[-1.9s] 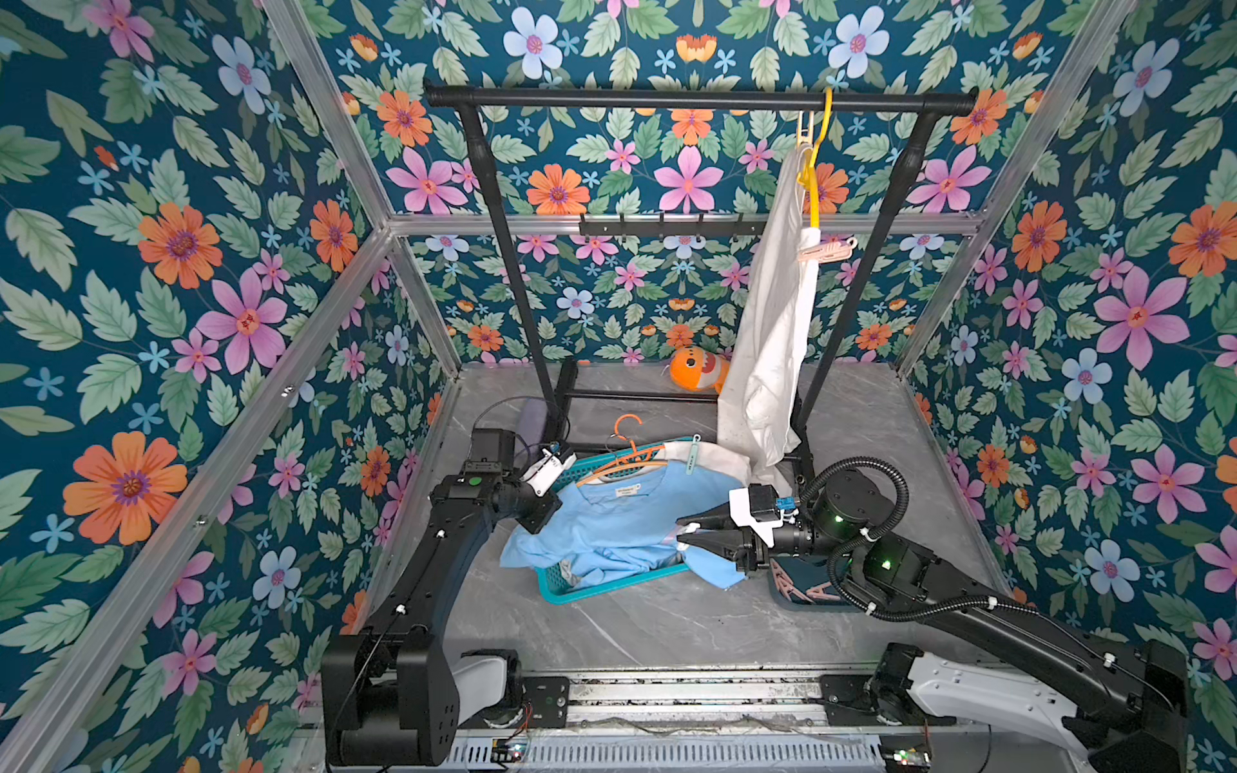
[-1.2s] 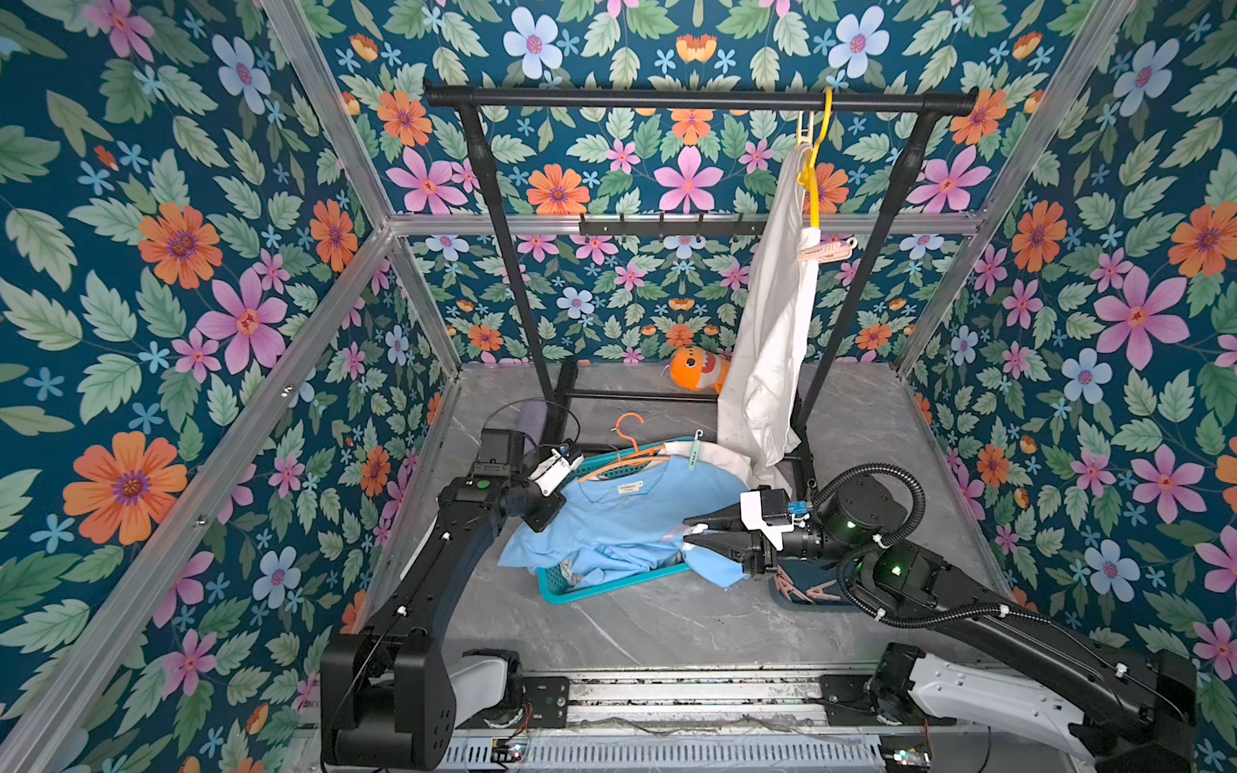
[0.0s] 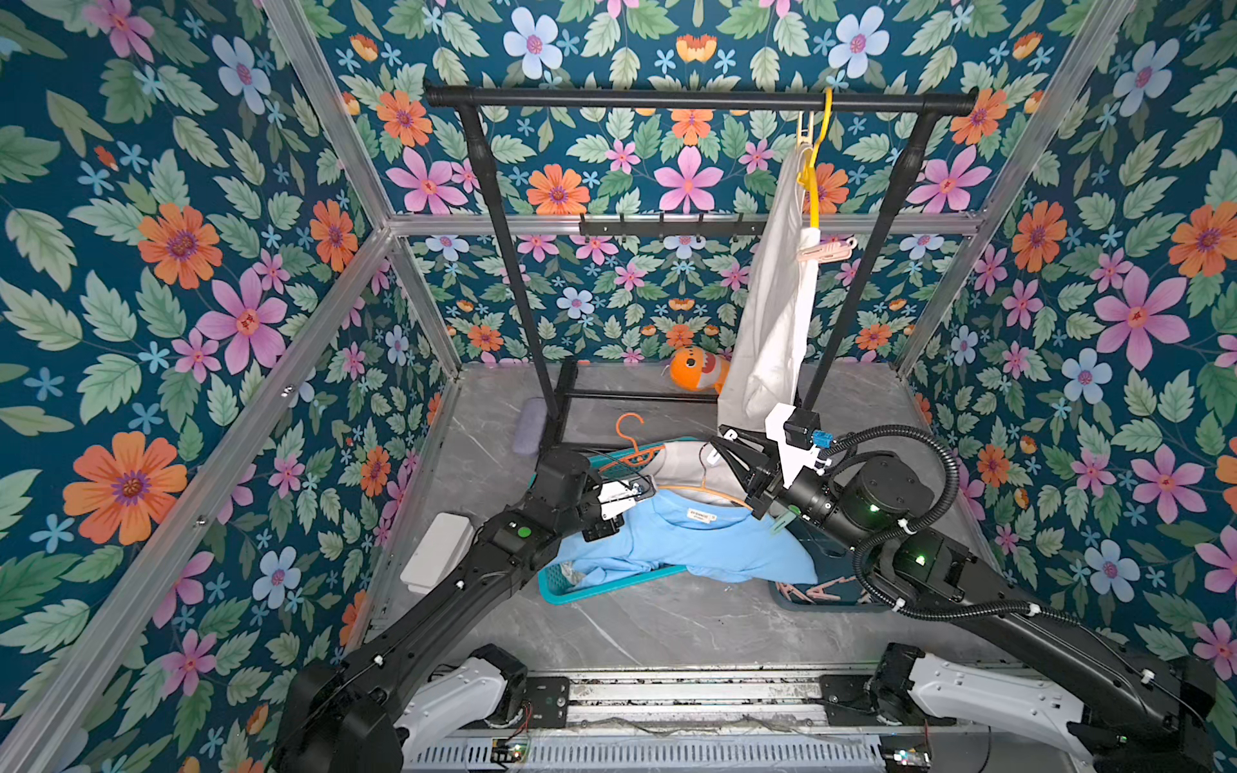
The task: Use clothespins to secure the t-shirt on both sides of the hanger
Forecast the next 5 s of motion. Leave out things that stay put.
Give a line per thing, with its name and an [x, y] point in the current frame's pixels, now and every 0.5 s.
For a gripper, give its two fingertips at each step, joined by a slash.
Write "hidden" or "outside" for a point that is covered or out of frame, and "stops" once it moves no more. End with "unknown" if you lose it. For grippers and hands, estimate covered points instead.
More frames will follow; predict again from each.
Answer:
light blue t-shirt: [677, 539] [669, 538] [662, 538] [657, 537] [657, 537] [657, 537] [652, 526] stops
wooden hanger: [700, 499] [693, 499] [686, 499] [682, 498] [679, 497] [677, 495] [672, 477] [680, 462] [693, 467] [700, 478] [702, 481]
white clothespin: [727, 435] [716, 441] [706, 448] [698, 452] [695, 453] [691, 454] [688, 448] [673, 447] [651, 446] [628, 443] [620, 452]
left gripper: [634, 512]/[626, 526] [624, 517]/[614, 529] [613, 521]/[602, 533] [605, 523]/[594, 534] [602, 521]/[590, 532] [599, 519]/[587, 530] [587, 498]/[576, 512] [578, 467]/[578, 481] [582, 455]/[589, 468] [592, 456]/[597, 470] [595, 456]/[599, 472]
right gripper: [719, 427]/[709, 441] [709, 434]/[700, 447] [700, 440]/[692, 454] [693, 445]/[685, 458] [690, 446]/[682, 459] [687, 448]/[679, 460] [684, 443]/[675, 454] [672, 431]/[662, 443] [649, 423]/[640, 436] [624, 420]/[616, 431] [617, 427]/[609, 439]

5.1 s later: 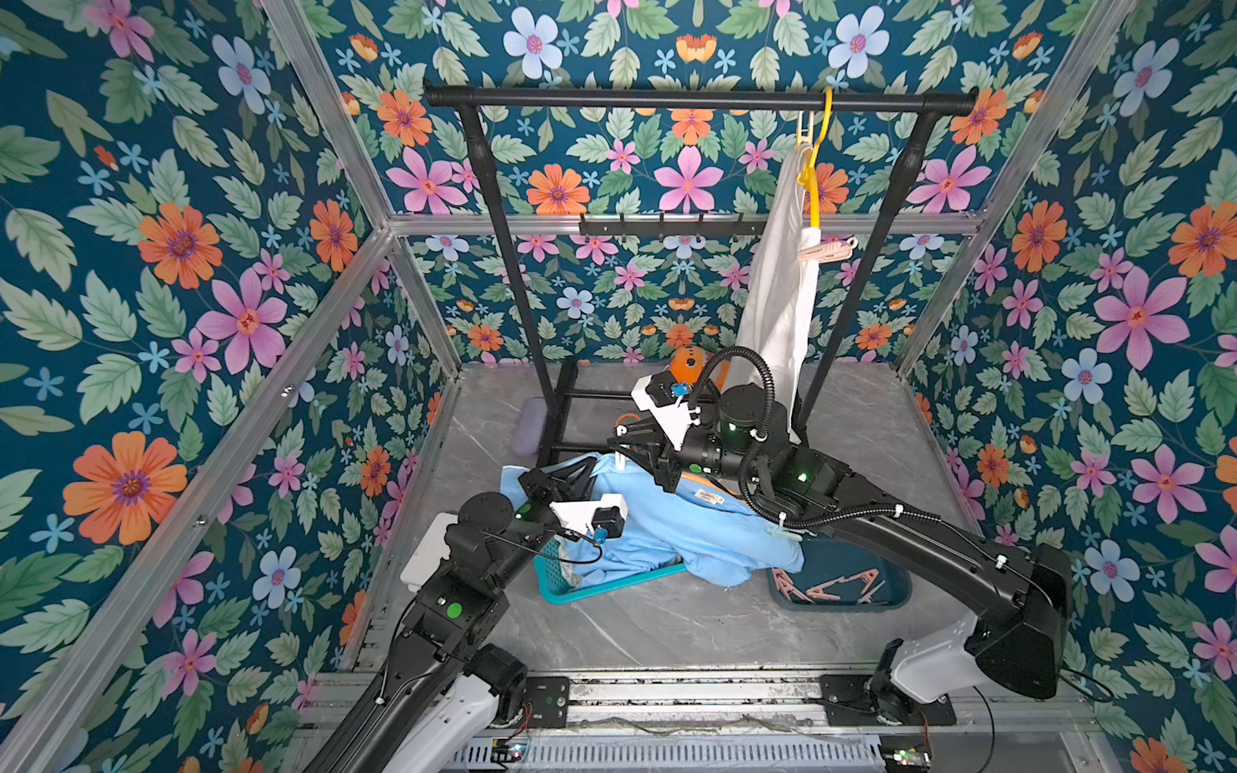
right gripper: [617, 429]/[609, 441] [614, 436]/[607, 448] [612, 444]/[606, 455] [611, 450]/[605, 462] [611, 454]/[605, 464] [618, 463]/[613, 473] [619, 461]/[613, 471] [610, 461]/[604, 471] [613, 463]/[607, 477] [623, 455]/[616, 476] [659, 414]/[639, 440]

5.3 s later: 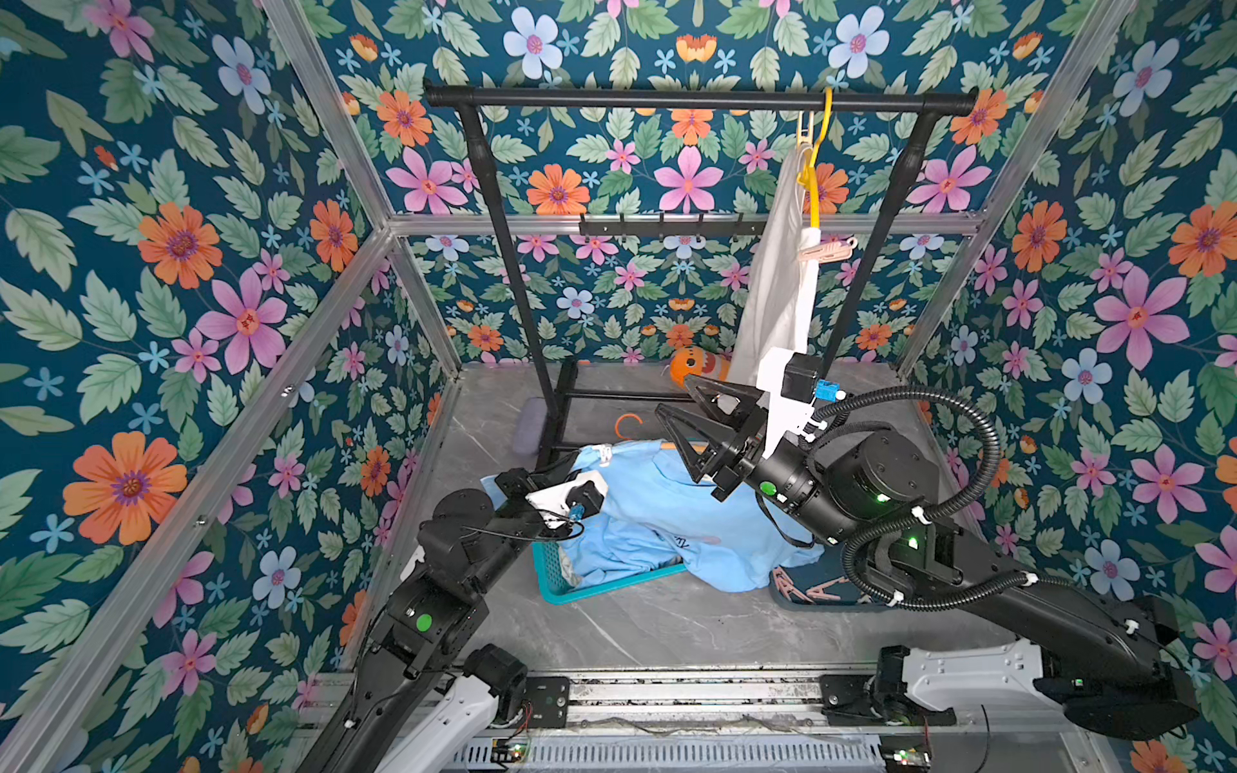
light blue t-shirt: [653, 514] [638, 501] [633, 491] [628, 480] [620, 467] [643, 452] [659, 444] [651, 435] [646, 432] [636, 428] [620, 385]
wooden hanger: [688, 448] [667, 414] [652, 400] [637, 385] [629, 368] [647, 358] [663, 361] [649, 352] [641, 349] [624, 344] [571, 291]
white clothespin: [605, 454] [557, 450] [541, 446] [526, 442] [533, 438] [561, 452] [590, 475] [580, 479] [572, 486] [552, 491] [518, 459]
mint green clothespin: hidden hidden hidden [742, 383] [737, 330] [747, 301] [754, 294] [736, 272] [728, 269] [711, 261] [659, 174]
left gripper: [576, 454]/[582, 470] [530, 454]/[541, 470] [516, 453]/[529, 468] [501, 451]/[519, 467] [484, 435]/[538, 481] [503, 432]/[571, 495] [568, 396]/[609, 446] [588, 402]/[605, 431] [583, 410]/[600, 437] [566, 419]/[579, 436] [522, 383]/[538, 395]
right gripper: [688, 379]/[657, 408] [630, 425]/[618, 433] [610, 406]/[599, 413] [591, 387]/[581, 393] [588, 369]/[577, 375] [602, 372]/[590, 378] [615, 388]/[603, 392] [601, 383]/[590, 388] [592, 385]/[580, 391] [592, 381]/[576, 391] [664, 369]/[627, 387]

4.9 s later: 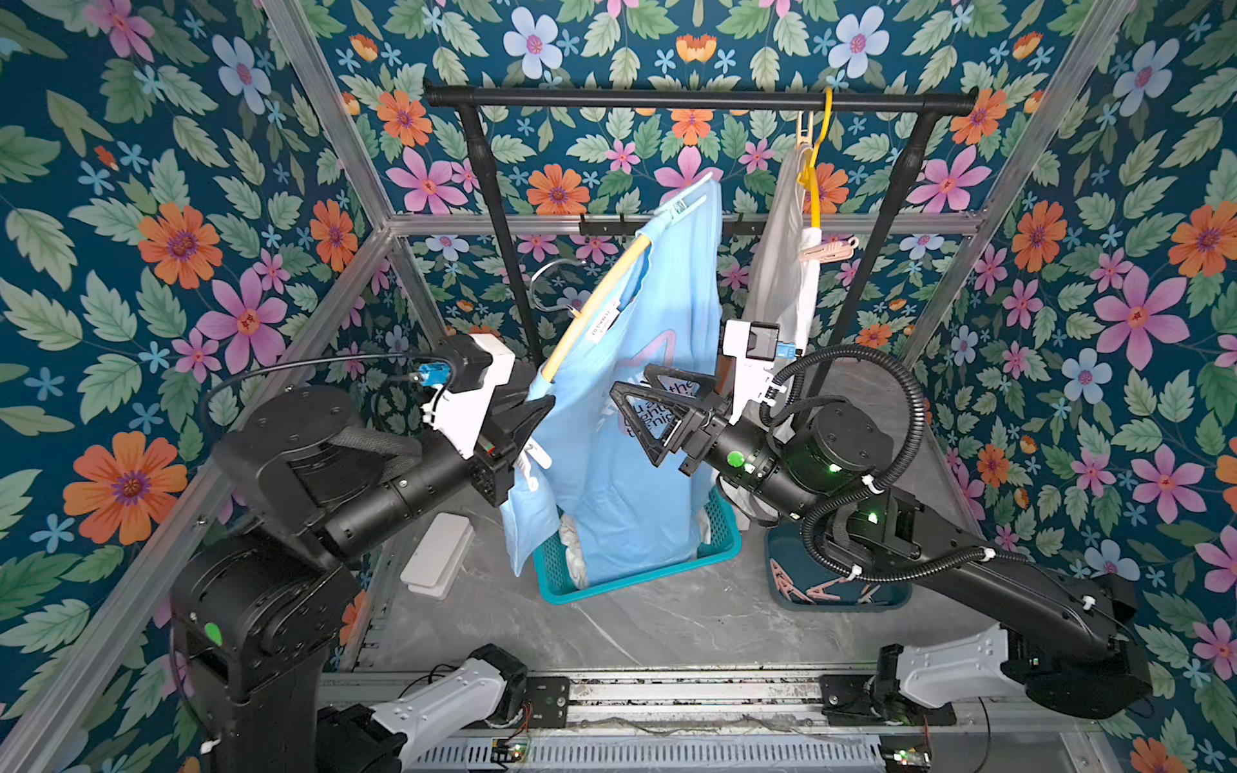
light blue t-shirt: [628, 402] [590, 319] [583, 300] [617, 300] [617, 306] [616, 338] [613, 343] [618, 358] [640, 350] [659, 339] [677, 329]
wooden hanger: [593, 305] [483, 232] [542, 213] [577, 217] [571, 223] [580, 263] [579, 267] [601, 275] [630, 266] [659, 239] [688, 209]
white clothespin: [532, 462] [466, 448] [537, 390] [574, 376] [582, 381] [584, 411] [588, 408] [596, 416] [609, 403] [638, 362] [669, 319]
mint green clothespin: [686, 197] [553, 81] [599, 73] [617, 105] [600, 110] [614, 159] [609, 166] [635, 190] [676, 179] [706, 160] [733, 141]
left gripper: [539, 386]/[555, 400] [452, 371]/[472, 375] [525, 321]/[540, 326] [562, 316]/[575, 316] [567, 323]/[580, 325] [572, 355]/[584, 359] [575, 352]/[588, 356] [585, 358]/[597, 362] [569, 340]/[589, 348] [537, 344]/[569, 358] [502, 354]/[547, 371]
right gripper: [647, 367]/[613, 386] [731, 377]/[682, 388] [733, 410]/[685, 419] [704, 427]/[656, 437] [624, 401]/[578, 431] [589, 414]/[556, 429] [582, 418]/[547, 427] [583, 422]/[550, 434] [590, 420]/[571, 427] [613, 385]/[597, 389] [638, 346]/[624, 348]

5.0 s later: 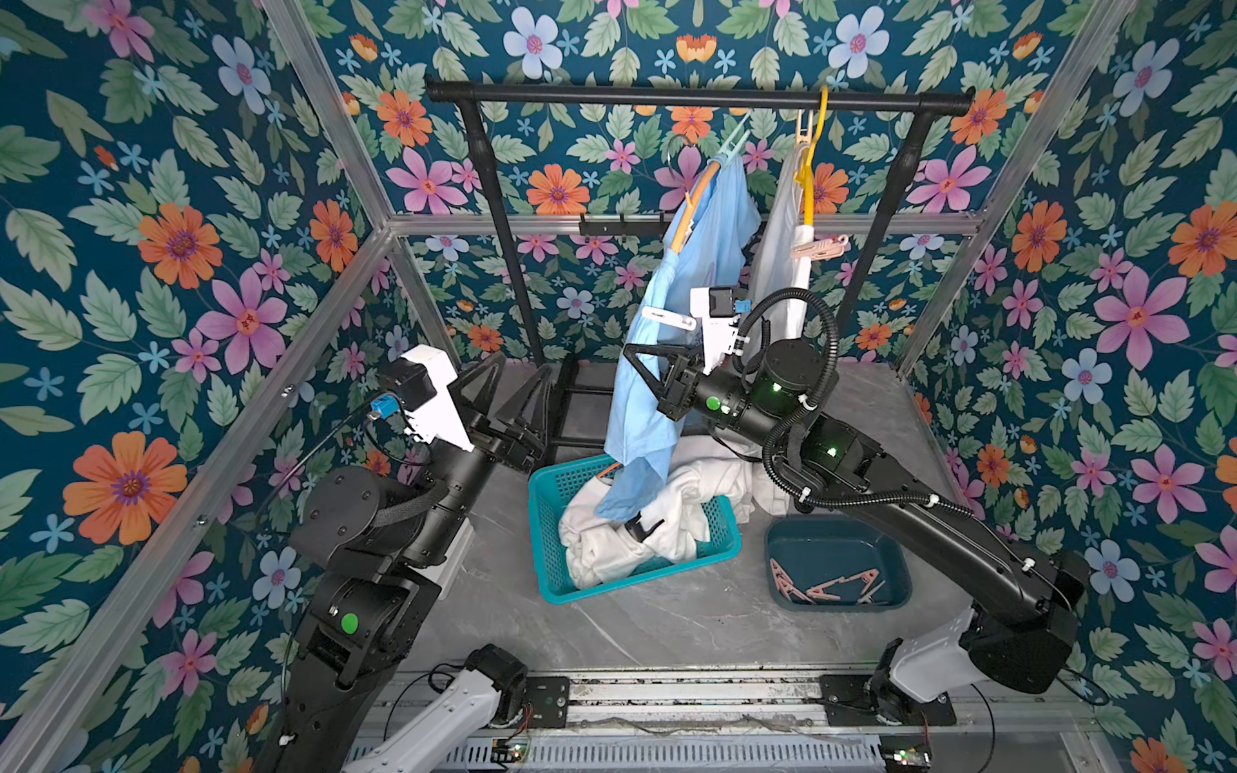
light blue t-shirt: [677, 329] [675, 313] [665, 300] [670, 299] [683, 307] [689, 314] [695, 318] stops
wooden hanger: [688, 209] [698, 178] [688, 158] [702, 155] [722, 160] stops
white clothespin: [669, 319] [677, 272] [673, 243] [683, 233] [700, 232] [711, 240] [724, 240] [742, 240] stops
mint green clothespin: [733, 141] [736, 128] [721, 120] [731, 119] [752, 126] [756, 136] [745, 138] stops
left gripper: [502, 354]/[547, 371] [516, 361]/[560, 375] [516, 367]/[562, 379] [518, 366]/[564, 379] [523, 365]/[567, 379] [526, 368]/[568, 382] [534, 401]/[570, 410] [569, 459]/[586, 465] [572, 464]/[587, 469] stops
right gripper: [638, 346]/[624, 348] [644, 300]/[630, 301] [636, 269]/[622, 271] [647, 256]/[634, 258] [664, 254]/[650, 256] [676, 264]/[663, 268] [697, 279]/[683, 283] [724, 334]/[711, 340] [732, 400]/[720, 409] [740, 467]/[729, 477] [740, 511]/[730, 522]

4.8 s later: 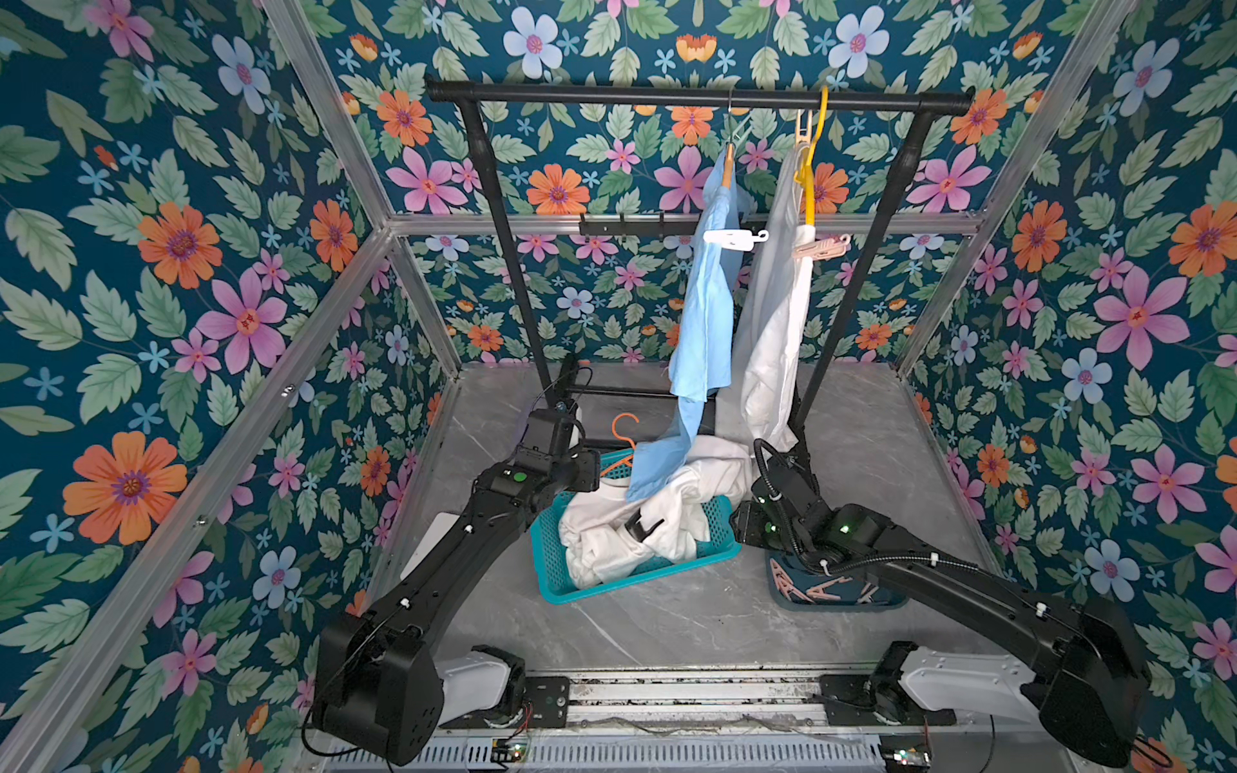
white clothespin: [735, 240] [733, 240] [731, 239] [724, 238] [722, 238] [719, 238] [712, 238] [697, 238] stops
mint green clothespin: [736, 135] [736, 135] [737, 136] [741, 138] [744, 140] [747, 141] [752, 141] [763, 139] stops
teal laundry basket: [630, 522] [628, 514] [629, 514] [643, 536] [646, 539] [650, 543] [652, 550] stops
white garment on orange hanger: [649, 508] [647, 506] [649, 510] [662, 532] [665, 534] [667, 537] [667, 543] stops
left gripper: [576, 472]/[590, 475] [575, 474]/[590, 478] [586, 478]/[600, 484] [638, 482]/[648, 495] [659, 457]/[669, 469] [675, 429]/[685, 440] [669, 389]/[682, 398] [662, 379]/[677, 390] [663, 398]/[676, 414] [651, 432]/[664, 446] [638, 456]/[651, 468]
right gripper: [744, 506]/[735, 518] [733, 517]/[724, 529] [729, 532]/[719, 543] [745, 557]/[737, 569] [750, 560]/[742, 572] [755, 564]/[747, 575] [758, 571]/[750, 583] [761, 576]/[753, 588] [761, 578]/[754, 589] [764, 567]/[755, 580] [767, 557]/[756, 570]

